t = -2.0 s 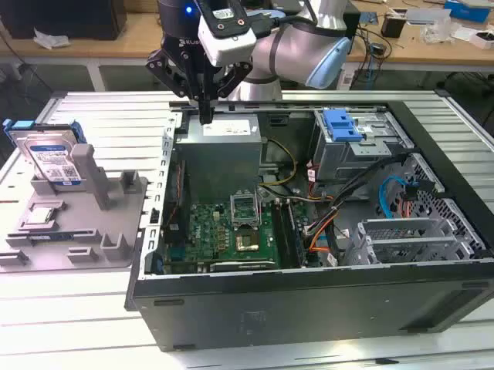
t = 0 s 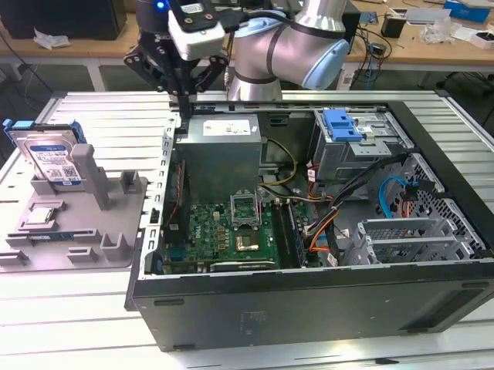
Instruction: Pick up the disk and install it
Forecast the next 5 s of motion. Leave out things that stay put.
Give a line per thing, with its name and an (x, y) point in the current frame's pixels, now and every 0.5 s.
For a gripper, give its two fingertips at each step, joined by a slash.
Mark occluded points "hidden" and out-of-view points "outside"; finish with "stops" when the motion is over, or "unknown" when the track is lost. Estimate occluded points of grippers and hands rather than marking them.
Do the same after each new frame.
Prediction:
gripper: (189, 118)/(189, 118) (171, 115)/(171, 115) (160, 113)/(160, 113) (142, 112)/(142, 112) (120, 109)/(119, 109) (99, 107)/(98, 107) (84, 105)/(84, 105) (69, 103)/(69, 103) (58, 101)/(57, 101) (41, 99)/(41, 99) (26, 98)/(26, 98)

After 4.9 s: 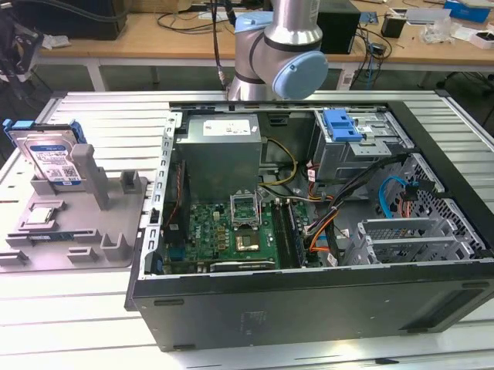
gripper: (28, 98)/(28, 98) (23, 97)/(22, 97) (23, 97)/(22, 97) (22, 97)/(22, 97) (22, 97)/(22, 97) (23, 97)/(23, 97) (23, 97)/(22, 97) (22, 98)/(21, 98) (30, 97)/(12, 99) (33, 96)/(6, 103) (32, 95)/(5, 104)

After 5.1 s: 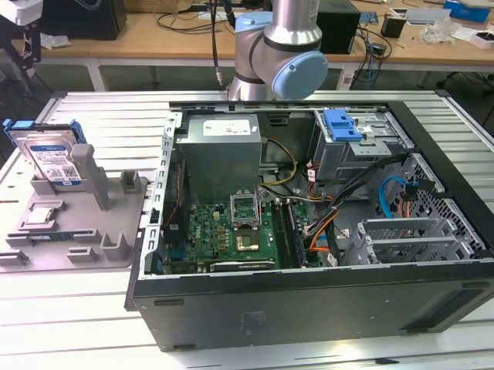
gripper: (31, 95)/(5, 104) (30, 95)/(6, 105) (28, 94)/(6, 106) (27, 94)/(7, 107) (27, 94)/(9, 107) (27, 94)/(8, 107) (26, 95)/(9, 108) (24, 95)/(11, 108) (24, 96)/(13, 109) (25, 99)/(15, 113) (26, 103)/(16, 117)

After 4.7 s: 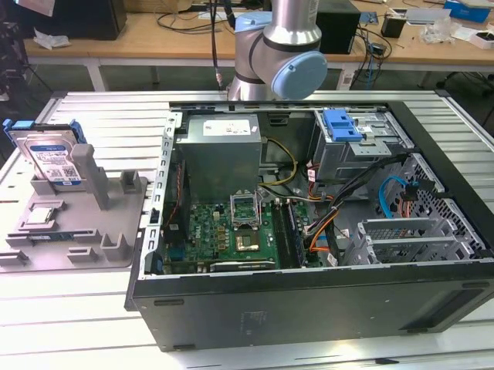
gripper: (26, 101)/(16, 115) (27, 104)/(17, 118) (28, 106)/(18, 120) (29, 108)/(19, 122) (29, 110)/(20, 124) (30, 112)/(21, 126) (31, 115)/(22, 129) (33, 118)/(23, 132) (34, 121)/(25, 136) (35, 123)/(26, 137) (36, 126)/(27, 140)

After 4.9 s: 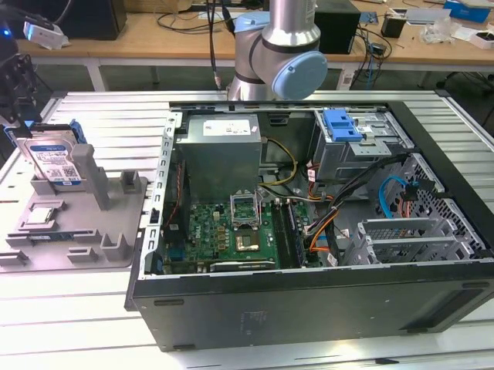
gripper: (36, 125)/(27, 140) (36, 128)/(27, 142) (36, 130)/(28, 144) (37, 131)/(28, 145) (38, 133)/(29, 148) stops

